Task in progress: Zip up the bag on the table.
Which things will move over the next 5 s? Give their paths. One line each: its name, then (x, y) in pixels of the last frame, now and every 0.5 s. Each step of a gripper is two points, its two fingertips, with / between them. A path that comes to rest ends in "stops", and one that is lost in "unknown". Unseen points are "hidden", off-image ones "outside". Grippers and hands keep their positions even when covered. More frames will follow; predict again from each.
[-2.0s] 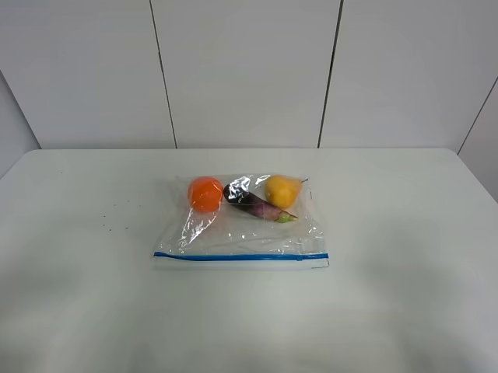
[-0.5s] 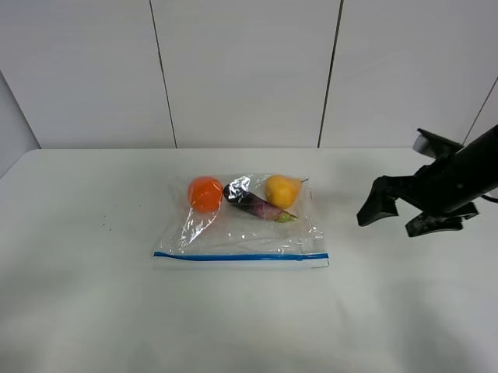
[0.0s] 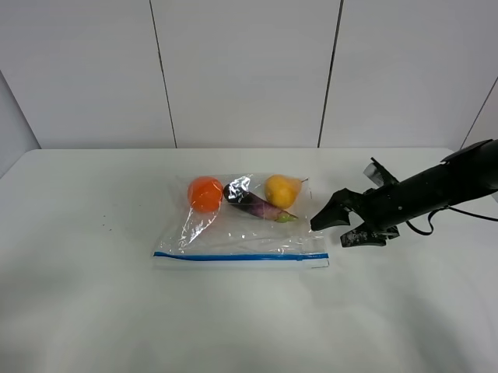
clear zip bag of produce with blue zipper: (242, 218) (242, 218) (242, 218) (242, 218) (242, 218) (242, 218) (242, 218) (241, 216) (238, 210) (234, 197) (234, 197)
right gripper: (311, 226)/(342, 242) (305, 228)/(332, 244) (299, 231)/(321, 246) (295, 230)/(315, 246) (294, 230)/(313, 246) (294, 235)/(308, 247) (296, 240)/(305, 248) (298, 243)/(302, 247) (293, 237)/(296, 241) (289, 220)/(290, 224) (289, 219)/(290, 224)

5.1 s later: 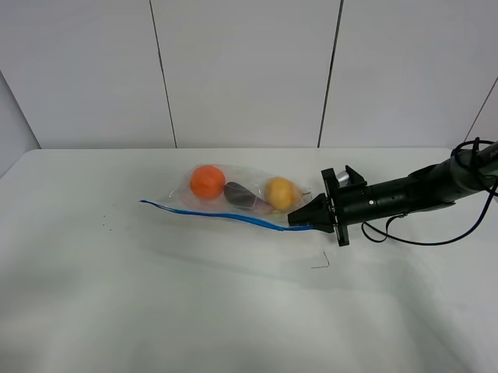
left gripper: outside outside outside (89, 127)/(55, 146) (142, 147)/(114, 141) (211, 148)/(192, 156) (248, 159)/(235, 188) (272, 188)/(264, 217) (294, 198)/(283, 226) (289, 201)/(288, 227) (288, 203)/(290, 226)

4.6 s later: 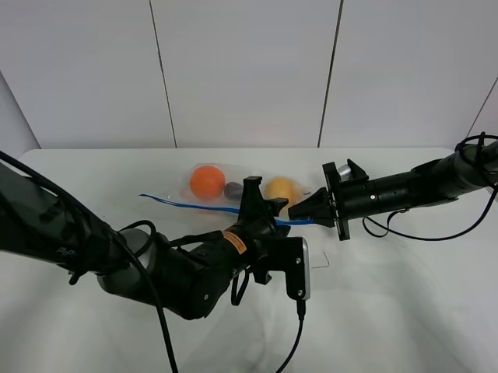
left gripper: (288, 201)/(289, 228) (289, 204)/(290, 226) (289, 206)/(291, 224) (288, 215)/(289, 224) (279, 211)/(280, 217) (250, 204)/(251, 210) (211, 210)/(211, 215) (184, 212)/(185, 217) (165, 206)/(166, 212) (151, 202)/(153, 210) (136, 189)/(145, 215)

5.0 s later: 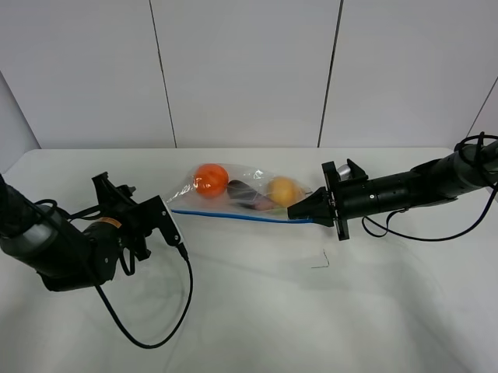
left gripper: (135, 188)/(145, 215) (99, 180)/(127, 213) (115, 185)/(124, 198) (131, 190)/(121, 183) (133, 192)/(109, 186) (123, 193)/(88, 197) (91, 195)/(45, 200) (61, 203)/(7, 206) (19, 266)/(0, 269) outside outside

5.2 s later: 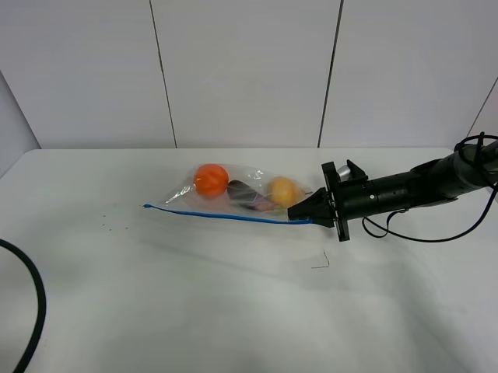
clear zip bag of produce with blue zipper: (235, 195) (235, 195) (235, 195) (235, 198) (237, 211) (237, 214) stops
right gripper: (288, 214)/(289, 218) (288, 214)/(289, 218) (288, 213)/(290, 219) (290, 207)/(297, 220) (306, 186)/(332, 217) (347, 182)/(389, 193) (375, 190)/(427, 190) (412, 253)/(475, 249) (454, 306)/(496, 304) outside outside

